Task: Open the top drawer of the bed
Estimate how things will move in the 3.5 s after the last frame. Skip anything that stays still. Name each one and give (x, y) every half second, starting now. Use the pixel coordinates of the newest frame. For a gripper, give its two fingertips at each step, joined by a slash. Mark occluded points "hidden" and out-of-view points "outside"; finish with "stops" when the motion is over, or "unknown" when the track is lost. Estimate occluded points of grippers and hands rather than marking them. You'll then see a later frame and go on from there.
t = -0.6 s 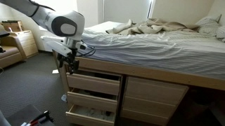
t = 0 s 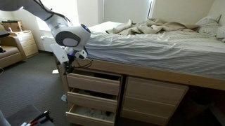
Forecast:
black two-finger robot gripper: (58, 65)/(65, 75) (66, 70)/(71, 80) (73, 74)/(76, 84) (77, 73)/(78, 83) (79, 72)/(80, 82) (81, 73)/(82, 82) (84, 74)/(84, 83) (85, 78)/(86, 87)

